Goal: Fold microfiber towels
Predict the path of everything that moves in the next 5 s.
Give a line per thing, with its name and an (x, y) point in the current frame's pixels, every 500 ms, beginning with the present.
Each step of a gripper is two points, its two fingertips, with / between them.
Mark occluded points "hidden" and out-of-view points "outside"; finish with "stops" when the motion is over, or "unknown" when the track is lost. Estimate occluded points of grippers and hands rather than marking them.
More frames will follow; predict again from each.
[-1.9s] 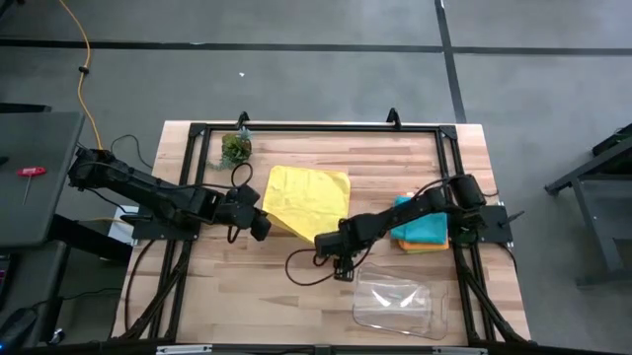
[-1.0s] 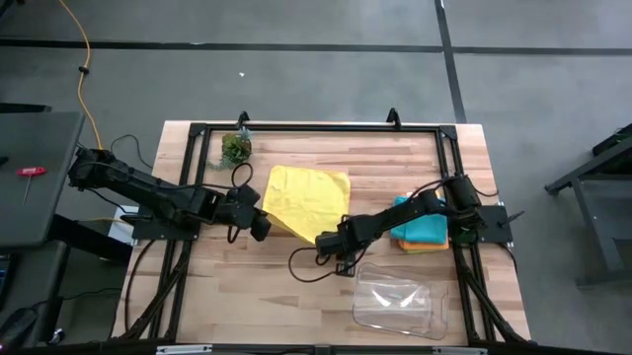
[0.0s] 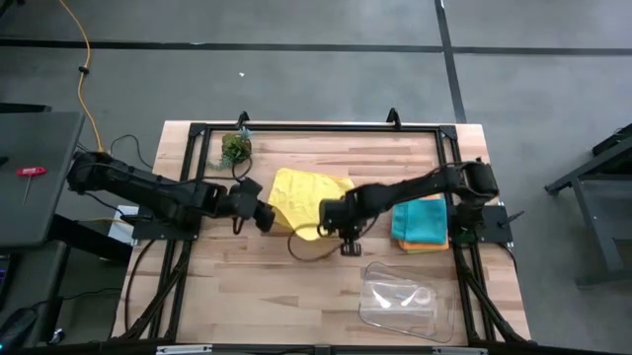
robot's left gripper: (272, 208)/(272, 208) (270, 184)/(270, 184) (271, 177)/(271, 177) (273, 178)/(273, 178) (273, 179)/(273, 179) (275, 177)/(275, 177) (273, 174)/(273, 174) (270, 170)/(274, 173) (269, 166)/(278, 173) (267, 144)/(276, 151) (276, 145)/(274, 157)
robot's right gripper: (344, 237)/(344, 237) (346, 209)/(346, 209) (353, 202)/(353, 202) (354, 199)/(354, 199) (358, 198)/(358, 198) (355, 192)/(355, 192) (355, 192)/(355, 191) (356, 191)/(363, 184) (361, 191)/(368, 183) (374, 187)/(382, 181) (359, 179)/(366, 175)

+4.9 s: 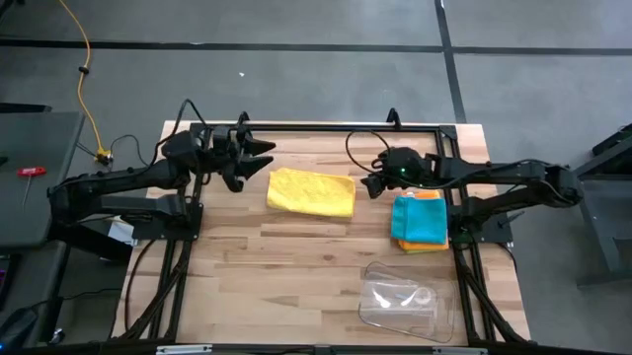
yellow microfiber towel: (311, 192) (311, 192) (311, 192) (311, 192) (315, 192) (324, 191) (332, 191) (333, 191) (326, 191) stops
robot's left gripper: (276, 144)/(274, 156) (279, 153)/(278, 165) (281, 161)/(281, 174) (280, 160)/(281, 173) (279, 160)/(281, 172) (279, 160)/(281, 172) (279, 157)/(281, 170) (278, 154)/(281, 165) (277, 156)/(281, 167) (275, 164)/(279, 175) (275, 164)/(279, 175)
robot's right gripper: (362, 180)/(368, 176) (364, 182)/(372, 178) (356, 194)/(365, 193) (348, 200)/(358, 199) (347, 201)/(355, 201) (354, 198)/(355, 198) (377, 181)/(377, 181) (351, 185)/(351, 185) (331, 187)/(331, 187) (322, 189)/(322, 189) (317, 193)/(317, 193)

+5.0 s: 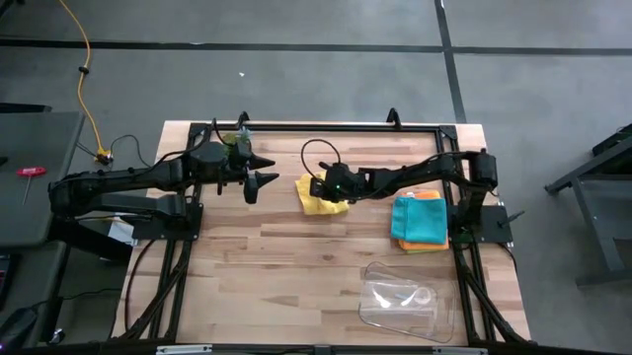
yellow microfiber towel: (322, 192) (321, 194) (321, 194) (321, 194) (321, 194) (347, 211) (388, 210) (418, 212) (421, 216) stops
robot's right gripper: (317, 193)/(317, 193) (308, 185)/(315, 187) (342, 187)/(353, 185) (334, 195)/(345, 193) (334, 195)/(337, 194) (357, 203)/(357, 203) (394, 202)/(394, 202) (423, 205)/(423, 205) (434, 217)/(434, 217) (436, 221)/(438, 222) (431, 210)/(443, 209)

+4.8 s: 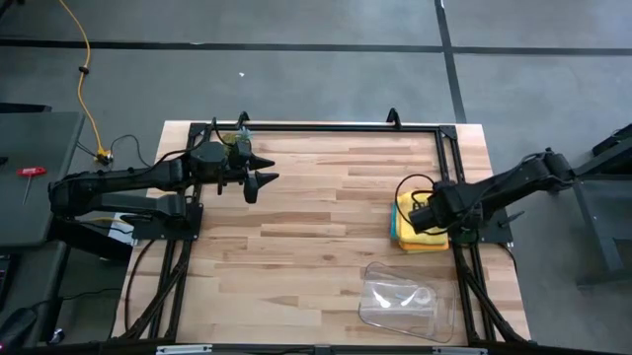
yellow microfiber towel: (422, 218) (421, 218) (421, 219) (395, 211) (368, 203) (349, 197) (356, 198) (360, 197) (359, 194) stops
teal microfiber towel: (419, 220) (419, 220) (419, 220) (393, 211) (367, 202) (348, 196) (354, 197) stops
orange microfiber towel: (424, 222) (424, 222) (424, 222) (398, 214) (372, 206) (353, 199) (357, 200) stops
yellow-green microfiber towel: (426, 228) (426, 228) (426, 228) (400, 219) (375, 210) (355, 203) (360, 204) stops
robot's right gripper: (440, 214)/(450, 214) (427, 216)/(433, 215) (427, 218)/(427, 218) (422, 232)/(422, 232) (397, 224)/(397, 224) (352, 202)/(352, 202) (365, 205)/(365, 205) (366, 206)/(366, 206) (364, 200)/(364, 200) (371, 191)/(371, 191) (381, 202)/(397, 195)

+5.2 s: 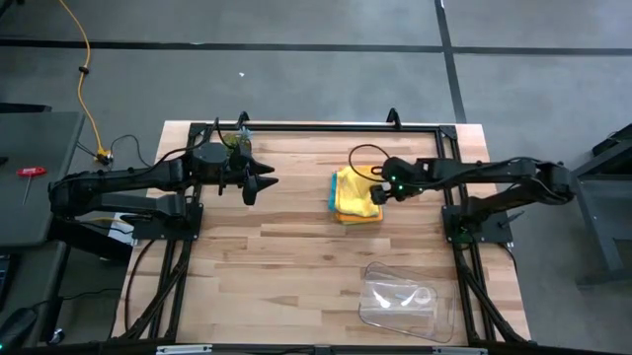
robot's right gripper: (372, 199)/(390, 195) (375, 190)/(394, 189) (373, 190)/(390, 186) (375, 193)/(395, 189) (370, 197)/(389, 196) (370, 196)/(389, 195) (367, 197)/(388, 197) (364, 191)/(384, 190) (364, 193)/(381, 196) (368, 198)/(386, 198) (357, 195)/(374, 197)

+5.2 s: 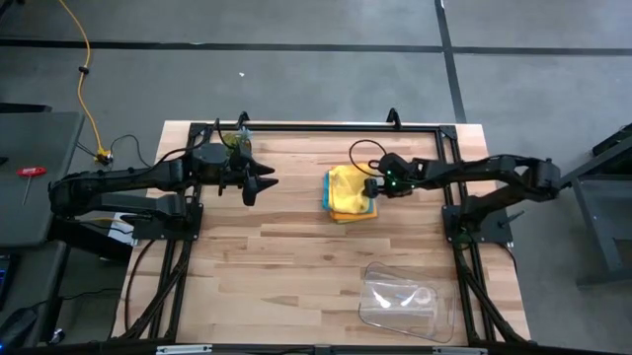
yellow microfiber towel: (350, 189) (350, 189) (350, 189) (351, 188) (350, 188) (344, 188) (339, 188) stops
teal microfiber towel: (348, 191) (348, 191) (348, 191) (348, 191) (347, 191) (341, 191) (337, 191) stops
orange microfiber towel: (353, 193) (353, 193) (353, 193) (353, 193) (352, 193) (346, 193) (341, 193) (337, 194) stops
yellow-green microfiber towel: (354, 198) (354, 198) (354, 198) (354, 198) (354, 198) (348, 198) (343, 198) stops
robot's left gripper: (275, 172)/(278, 181) (275, 172)/(278, 181) (275, 172)/(278, 181) (275, 172)/(279, 181) (275, 172)/(279, 180) (275, 172)/(279, 180) (275, 172)/(279, 180) (286, 176)/(290, 184) (307, 182)/(307, 182) (308, 196)/(308, 196) (314, 199)/(314, 199)
robot's right gripper: (362, 194)/(380, 194) (363, 191)/(381, 191) (362, 194)/(378, 195) (364, 195)/(379, 195) (364, 192)/(376, 197) (356, 195)/(367, 199) (350, 194)/(361, 199) (338, 195)/(350, 200) stops

